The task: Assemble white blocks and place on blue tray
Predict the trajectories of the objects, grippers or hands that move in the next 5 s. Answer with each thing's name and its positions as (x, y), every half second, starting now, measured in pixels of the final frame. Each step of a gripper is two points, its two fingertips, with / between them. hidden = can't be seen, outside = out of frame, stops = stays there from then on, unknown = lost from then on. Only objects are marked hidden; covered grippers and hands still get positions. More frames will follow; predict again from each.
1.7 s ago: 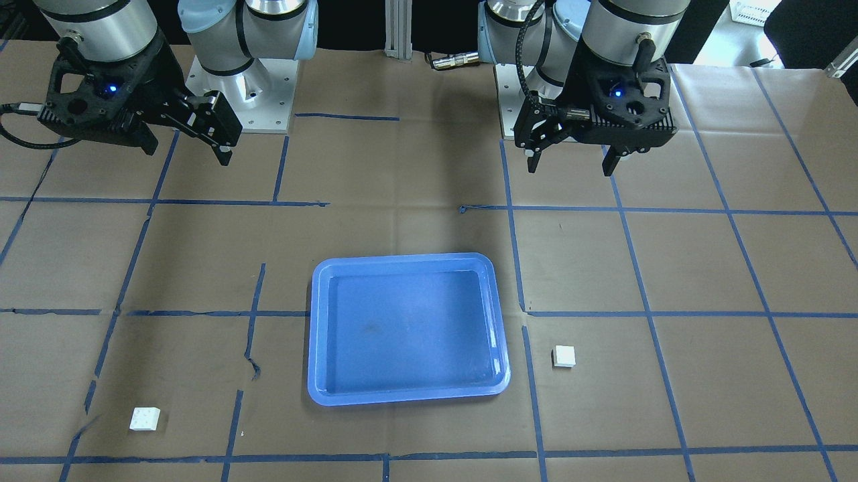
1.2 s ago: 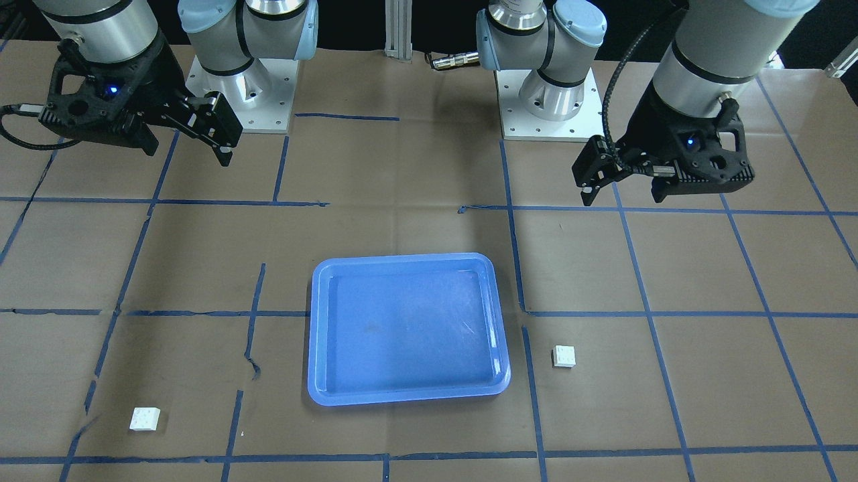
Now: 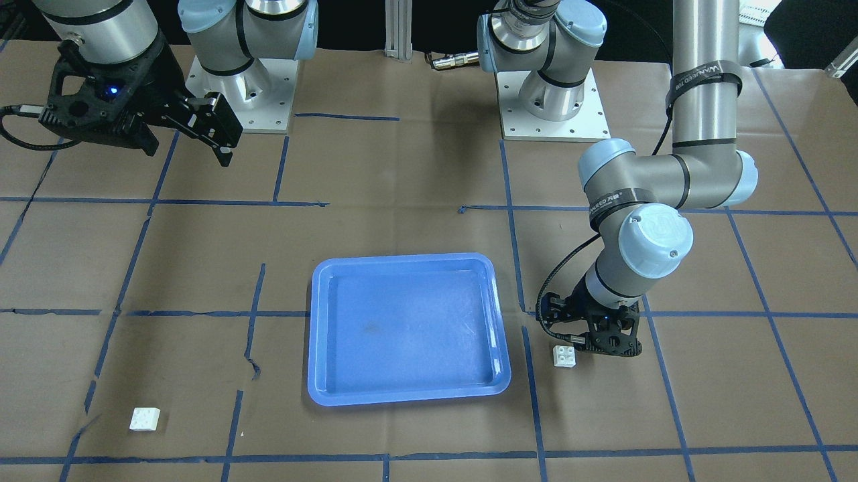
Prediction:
white block: (564, 356) (564, 356) (553, 353) (513, 341) (474, 329) (437, 316) (421, 309) stops
robot's left gripper: (597, 330)/(548, 325) (587, 348)/(540, 342) (574, 351)/(552, 348) (572, 353)/(553, 349) (508, 339)/(493, 326) (439, 318)/(434, 302) (427, 315)/(424, 299) (426, 317)/(423, 299) (428, 324)/(421, 281) (456, 252)/(440, 203) (540, 186)/(497, 145)
robot's right gripper: (226, 161)/(158, 151) (226, 161)/(158, 151) (225, 165)/(158, 156) (212, 183)/(140, 185) (170, 219)/(96, 241) (118, 265)/(55, 314) (70, 322)/(37, 389) (121, 364)/(107, 428) (142, 385)/(129, 445) (145, 391)/(132, 449) (150, 388)/(137, 443)

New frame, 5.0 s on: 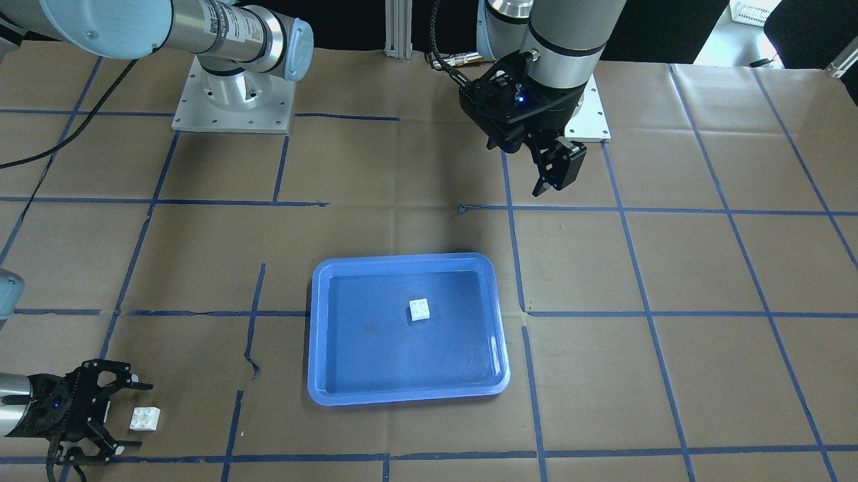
white block: (145, 419) (141, 422) (133, 423) (145, 408) (242, 363) (339, 318) (388, 314) (395, 314) (394, 312) (398, 312) (402, 312)
robot's left gripper: (536, 189)/(494, 147) (581, 154)/(517, 138) (591, 153)/(525, 149) (593, 153)/(527, 150) (596, 153)/(530, 150) (598, 151)/(532, 149) stops
robot's right gripper: (149, 388)/(137, 444) (150, 405)/(144, 430) (138, 414)/(132, 437) (140, 396)/(133, 421) (245, 329)/(242, 351) (342, 305)/(343, 324) (396, 303)/(397, 321) (397, 307)/(397, 325) (396, 301)/(396, 319) (398, 302)/(398, 320) (405, 304)/(404, 321)

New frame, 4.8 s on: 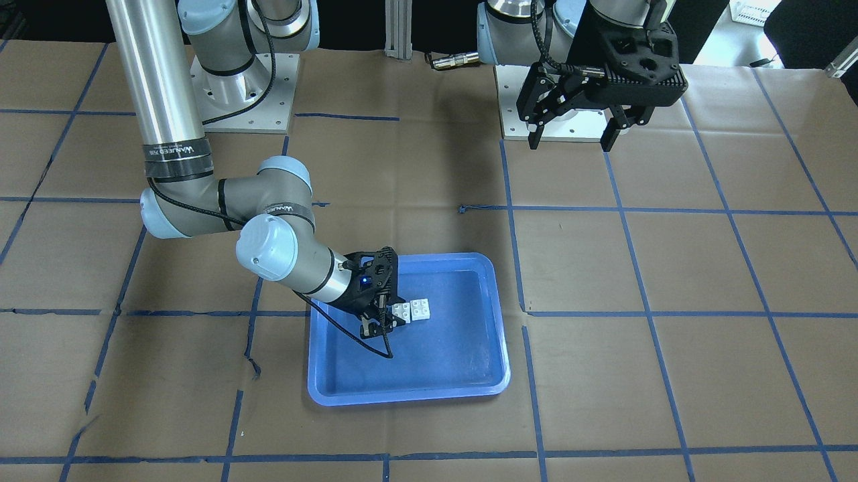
robot's right gripper: (402, 303)/(402, 321) (406, 304)/(405, 321) (405, 303)/(405, 320) (405, 302)/(405, 319) (405, 301)/(405, 319) (405, 301)/(405, 319) (405, 298)/(404, 322) (407, 292)/(406, 328) (399, 291)/(391, 341) (358, 284)/(326, 332) (262, 260)/(201, 288)

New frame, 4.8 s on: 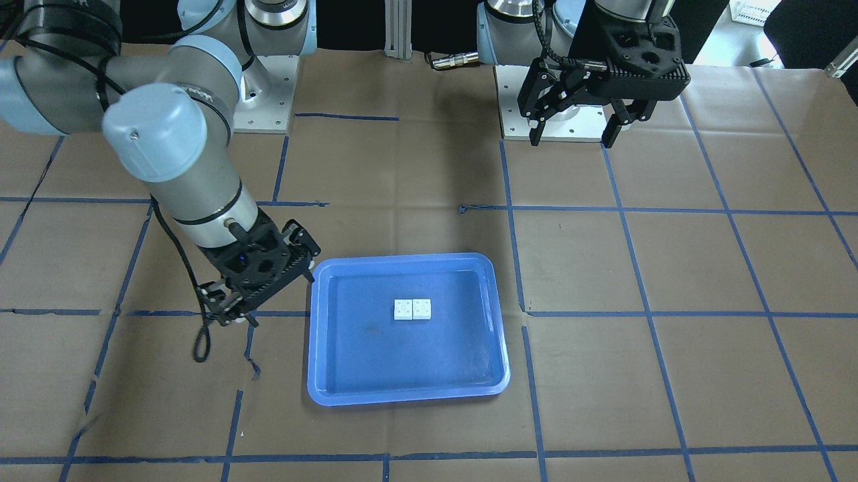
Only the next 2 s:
robot's right gripper: (304, 277)/(253, 315) (230, 228)/(161, 238) (235, 179)/(164, 175) (239, 179)/(171, 174) (242, 180)/(175, 174)

